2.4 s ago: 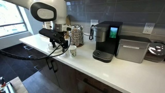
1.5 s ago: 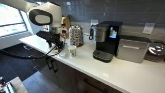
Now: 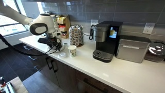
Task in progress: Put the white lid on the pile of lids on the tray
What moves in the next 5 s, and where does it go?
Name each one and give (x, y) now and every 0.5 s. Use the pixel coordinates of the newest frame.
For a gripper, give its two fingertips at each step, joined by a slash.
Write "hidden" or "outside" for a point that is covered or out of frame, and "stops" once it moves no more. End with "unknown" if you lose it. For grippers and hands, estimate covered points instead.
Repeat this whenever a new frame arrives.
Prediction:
gripper: (59, 51)/(52, 49) (61, 53)/(55, 51) (62, 54)/(56, 53) (62, 54)/(56, 53) (63, 53)/(58, 51) (64, 54)/(58, 52) (64, 54)/(59, 52) (64, 54)/(59, 52) (64, 54)/(59, 52) (64, 55)/(59, 53) (65, 56)/(60, 53)

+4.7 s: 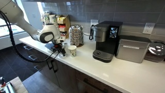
white cup lid: (62, 55) (62, 55) (62, 55) (63, 54) (63, 54) (63, 54) (63, 54) (61, 52) (60, 50) (58, 48) (57, 47)
gripper: (64, 56)/(60, 53) (65, 56)/(60, 53) (65, 55)/(61, 53) (65, 54)/(62, 52) (65, 54)/(62, 52) (65, 54)/(61, 52) (65, 54)/(61, 51) (64, 52)/(60, 50) (63, 50)/(59, 48) (61, 48)/(57, 46) (60, 47)/(55, 45)

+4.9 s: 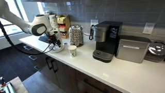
white cup lid: (57, 47) (56, 46) (54, 45) (53, 44) (52, 43) stops
gripper: (60, 47)/(55, 45) (59, 46)/(54, 44) (58, 45)/(53, 44) (56, 44)/(51, 43) (55, 43)/(49, 42) (54, 42)/(48, 42) stops

